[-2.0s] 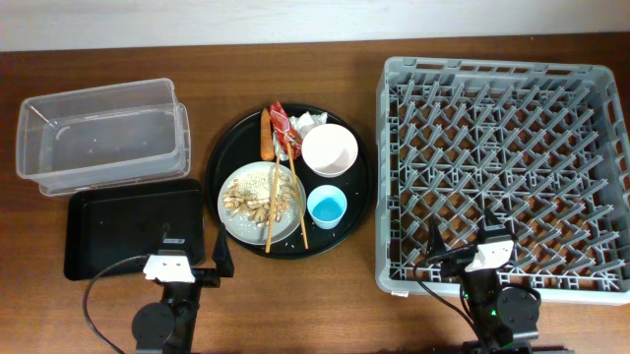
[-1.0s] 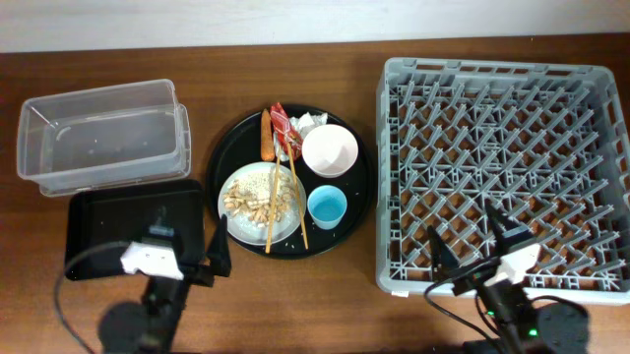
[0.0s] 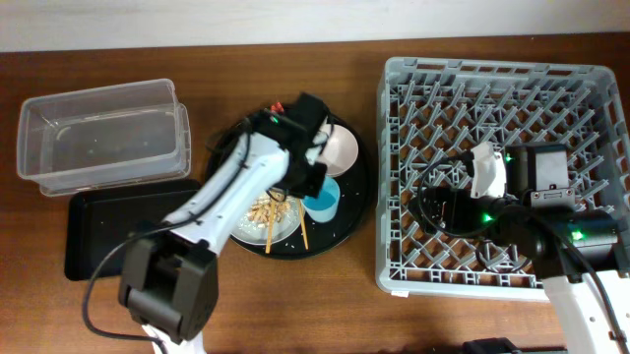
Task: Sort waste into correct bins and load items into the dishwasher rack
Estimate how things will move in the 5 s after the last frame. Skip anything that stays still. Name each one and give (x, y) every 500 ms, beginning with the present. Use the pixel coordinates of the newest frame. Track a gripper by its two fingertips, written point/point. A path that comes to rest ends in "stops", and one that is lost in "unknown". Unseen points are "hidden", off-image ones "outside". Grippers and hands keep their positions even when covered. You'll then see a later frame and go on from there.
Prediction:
blue cup: (322, 200) (327, 179) (333, 158) (511, 224) (496, 231) hidden hidden (496, 231) hidden (496, 231) (496, 231)
pale pink bowl: (330, 150) (330, 150) (330, 150) (330, 150) (330, 150) (329, 150) (342, 131) (551, 126) (470, 126) stops
wooden chopstick: (297, 196) (297, 196) (297, 196) (297, 196) (297, 196) (297, 196) (297, 196) (297, 196) (297, 196) (297, 196) (313, 169)
robot's left gripper: (305, 192)/(305, 192) (303, 152)/(303, 152) (306, 160)/(314, 147) (293, 163)/(313, 158) (248, 159)/(283, 154) (103, 168)/(174, 149) (103, 175)/(174, 156) stops
robot's right gripper: (412, 204)/(457, 209) (347, 188)/(365, 161) (347, 176)/(359, 161) (504, 221)/(528, 237) (420, 174)/(453, 172) (340, 146)/(365, 148) (380, 123)/(380, 123) (562, 129)/(562, 129) (446, 129)/(476, 124) (284, 201)/(294, 198) (291, 196)/(291, 196)

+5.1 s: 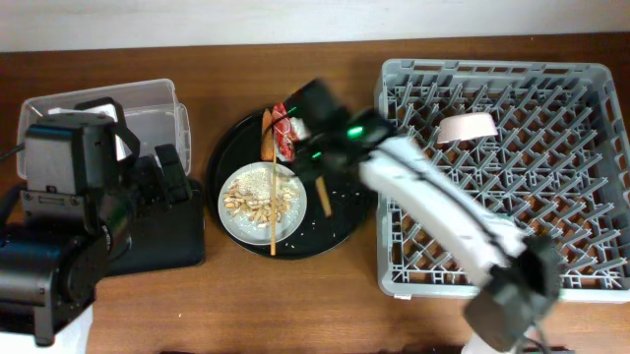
wooden chopstick: (316, 163) (398, 171) stops
wooden chopstick: (274, 202) (274, 202) (313, 164) (399, 181) stops
red wrapper: (285, 131) (285, 131) (282, 138) (282, 138) (282, 138) (282, 138) (282, 138) (281, 134) (272, 134) (206, 144) (124, 144)
crumpled white napkin: (306, 130) (306, 130) (309, 135) (310, 136) (310, 136) (310, 136) (310, 136) (303, 134) (292, 140) (289, 154) (292, 156)
carrot: (267, 135) (267, 135) (255, 128) (255, 128) (255, 128) (255, 128) (255, 128) hidden hidden hidden (255, 128)
robot's left gripper: (103, 175)/(174, 156) (103, 175)/(174, 156) (103, 175)/(174, 156) (103, 176)/(174, 157) (103, 176)/(174, 157) (103, 176)/(174, 157) (227, 129)/(263, 126) (278, 136)/(278, 136) (298, 138)/(298, 138) (158, 102)/(158, 102) (246, 119)/(269, 117)
robot's right gripper: (311, 159)/(312, 159) (279, 183)/(297, 177) (313, 167)/(314, 167) (321, 151)/(351, 147) (445, 203)/(516, 183) (440, 214)/(490, 212) stops

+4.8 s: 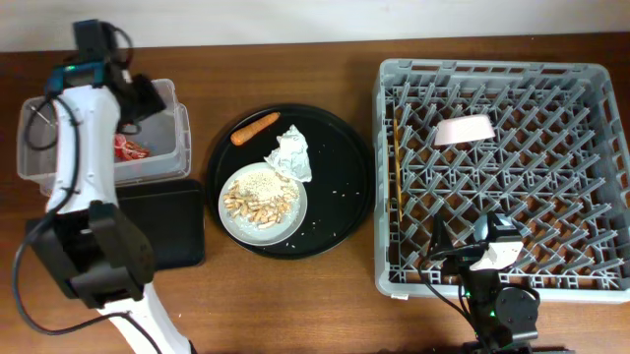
crumpled white napkin: (289, 154) (295, 158) (150, 132) stops
carrot: (255, 128) (255, 128) (255, 128) (256, 130) (255, 134) (255, 138) (202, 182) (148, 226) (138, 235) stops
light grey plate: (262, 204) (262, 204) (262, 204) (264, 204) (265, 205) (266, 206) (266, 206) (266, 206) (266, 206) (234, 196) (195, 188)
rice and peanut shell scraps: (260, 199) (260, 199) (260, 199) (262, 200) (262, 200) (263, 201) (263, 201) (263, 201) hidden hidden (190, 191)
robot's left gripper: (123, 120)/(153, 105) (298, 148)/(299, 148) (104, 98)/(147, 73) (249, 128)/(269, 138) (256, 132)/(272, 140) (248, 148)/(256, 150) (106, 233)/(116, 224) (214, 178)/(248, 175) (259, 189)/(293, 197) (304, 225)/(304, 225) (232, 188)/(232, 188)

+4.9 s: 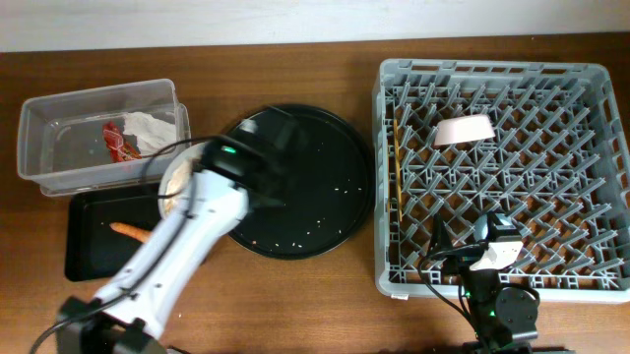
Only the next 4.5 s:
light grey plate: (203, 186) (165, 199) (248, 175) (361, 142) (407, 133) (408, 140) (409, 147) stops
rice and peanut shell scraps: (199, 183) (153, 225) (144, 232) stops
robot's left gripper: (254, 190)/(254, 190) (182, 179)/(182, 179) (142, 191)/(142, 191) (399, 109)/(399, 109) (356, 137)/(382, 131) (142, 187)/(207, 183) (151, 229)/(204, 219) stops

